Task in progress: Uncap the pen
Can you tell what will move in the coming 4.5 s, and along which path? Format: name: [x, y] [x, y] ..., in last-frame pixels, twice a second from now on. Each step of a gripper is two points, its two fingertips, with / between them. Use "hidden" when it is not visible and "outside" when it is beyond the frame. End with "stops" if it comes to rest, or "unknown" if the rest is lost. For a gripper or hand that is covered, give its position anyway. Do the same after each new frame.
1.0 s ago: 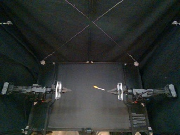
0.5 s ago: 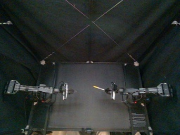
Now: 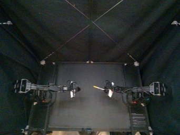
yellow pen cap: [96, 87] [96, 87] [95, 87] [92, 86] [87, 87] [86, 87] [85, 88] [83, 89] [78, 87] [75, 87]
white pen body: [100, 88] [100, 88] [99, 88] [96, 87] [92, 88] [91, 88] [90, 89] [91, 90] [92, 90] [92, 90]
robot's left gripper: [82, 89]/[82, 91] [84, 86]/[84, 92] [84, 85]/[84, 92] [84, 84]/[84, 90] [84, 85]/[85, 91] [84, 86]/[85, 91] [85, 87]/[85, 90] [81, 87]/[81, 90] [76, 87]/[76, 89] [74, 87]/[74, 90]
robot's right gripper: [105, 93]/[106, 90] [104, 94]/[106, 89] [104, 92]/[105, 90] [100, 91]/[100, 90] [96, 92]/[96, 91] [94, 92]/[94, 91] [94, 93]/[94, 92] [95, 92]/[95, 91] [96, 93]/[96, 92] [96, 93]/[96, 92]

